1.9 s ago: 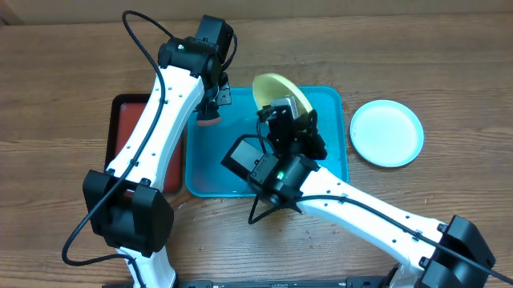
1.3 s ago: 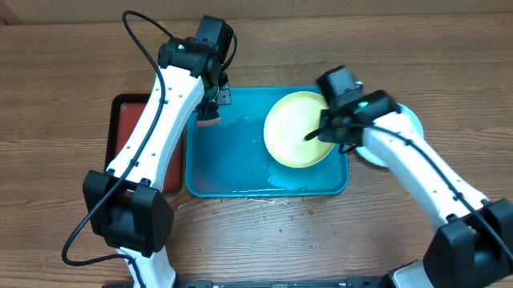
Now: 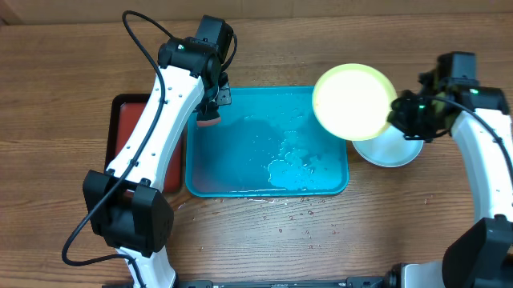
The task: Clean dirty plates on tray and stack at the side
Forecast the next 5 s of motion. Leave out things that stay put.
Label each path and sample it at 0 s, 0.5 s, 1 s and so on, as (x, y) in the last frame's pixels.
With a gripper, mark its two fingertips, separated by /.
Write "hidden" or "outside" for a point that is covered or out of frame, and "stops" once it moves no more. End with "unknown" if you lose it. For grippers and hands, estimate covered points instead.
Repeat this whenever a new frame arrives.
yellow plate: (354, 102) (402, 111) (396, 126) (389, 131) stops
green and pink sponge: (208, 110) (208, 110) (208, 110) (140, 108) (128, 129) (147, 141) stops
robot's left gripper: (206, 104)/(206, 104) (206, 104)/(207, 104) (206, 104)/(206, 104) (142, 103)/(142, 103) (135, 129)/(136, 129) (131, 131)/(160, 133) (108, 64)/(153, 71) (94, 9)/(151, 21) stops
robot's right gripper: (394, 122)/(394, 122) (438, 137)/(438, 137) (430, 150)/(430, 151) (402, 136)/(415, 146) (377, 113)/(394, 121) (374, 116)/(393, 125) (375, 88)/(415, 102) (425, 55)/(489, 60) (427, 70)/(491, 75) (405, 102)/(462, 99) (367, 155)/(412, 147)

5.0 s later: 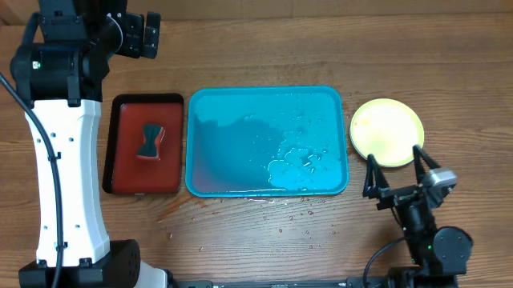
robot's left gripper: (97, 11)/(153, 24) (97, 11)/(153, 24) (97, 11)/(153, 24) (94, 11)/(152, 24) (70, 57)/(139, 67) (121, 151)/(173, 155) (140, 167)/(185, 171) stops
robot's right gripper: (367, 155)/(412, 147) (361, 166)/(402, 158) stops

